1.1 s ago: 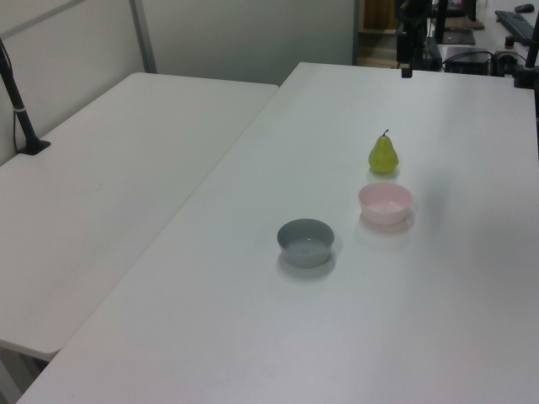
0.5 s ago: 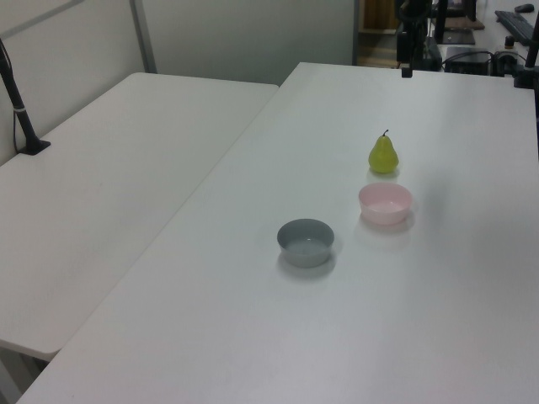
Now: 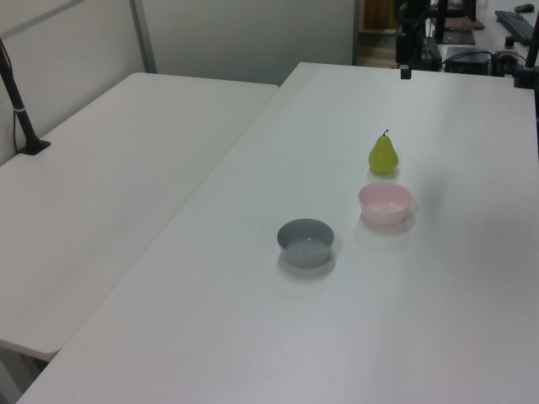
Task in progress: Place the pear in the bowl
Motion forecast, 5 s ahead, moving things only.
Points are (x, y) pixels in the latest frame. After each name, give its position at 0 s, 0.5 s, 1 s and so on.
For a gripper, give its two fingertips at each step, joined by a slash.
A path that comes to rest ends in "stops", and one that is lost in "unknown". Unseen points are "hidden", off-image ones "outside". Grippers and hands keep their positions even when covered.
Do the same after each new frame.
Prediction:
green pear: (383, 156) (383, 156) (384, 156) (385, 156) (386, 147) (388, 128) (393, 107) (386, 132) (387, 158) (385, 193) (385, 198)
gripper: (417, 63)/(407, 79) (399, 88)/(390, 104) (383, 123)/(376, 141) (389, 146)/(385, 166) (388, 153)/(386, 170) (389, 126)/(387, 143) (396, 103)/(394, 119) (385, 128)/(387, 146) (386, 154)/(390, 173) (383, 187)/(387, 207) (381, 185)/(386, 209)

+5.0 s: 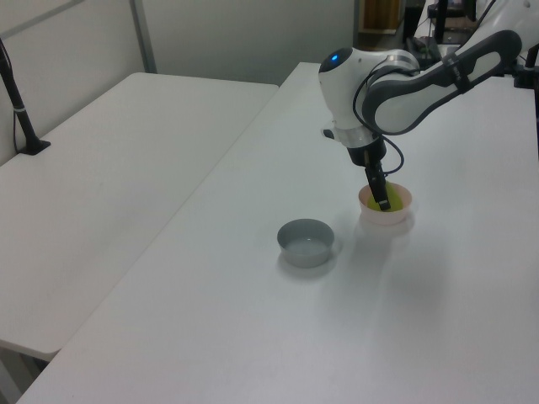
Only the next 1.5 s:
gripper: (381, 185)/(386, 209) (378, 153)/(382, 176) (387, 109)/(386, 130) (403, 86)/(395, 104)

